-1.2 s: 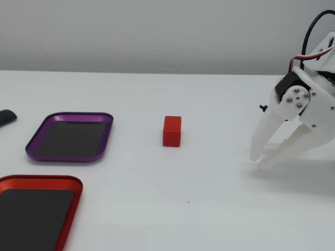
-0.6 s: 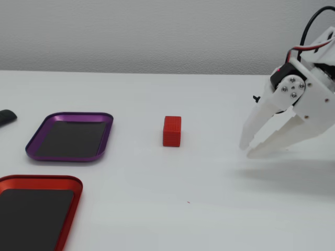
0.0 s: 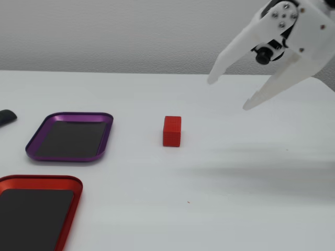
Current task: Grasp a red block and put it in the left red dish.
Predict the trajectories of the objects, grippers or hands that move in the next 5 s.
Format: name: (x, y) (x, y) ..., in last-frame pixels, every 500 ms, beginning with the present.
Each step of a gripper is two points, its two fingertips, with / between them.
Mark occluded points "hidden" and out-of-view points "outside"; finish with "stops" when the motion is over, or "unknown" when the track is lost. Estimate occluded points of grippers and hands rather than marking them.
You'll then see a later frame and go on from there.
red block: (172, 131) (172, 131) (172, 131) (172, 112) (170, 62) (168, 13) (125, 55) (70, 119) (33, 158) (27, 159) hidden
white robot gripper: (209, 83)/(244, 109) (184, 97)/(227, 113) (160, 114)/(199, 126) (147, 104)/(181, 116) (151, 56)/(178, 68) (156, 9)/(176, 21) (110, 50)/(132, 65) (53, 113)/(77, 131) (14, 151)/(40, 172) (5, 151)/(32, 172) (3, 149)/(31, 172)

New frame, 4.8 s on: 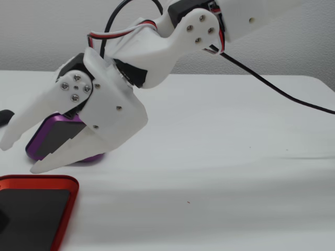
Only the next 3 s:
white robot gripper: (3, 149)/(31, 172) outside outside outside (229, 125)/(266, 151) (245, 145)/(268, 162) (262, 165)/(270, 174)

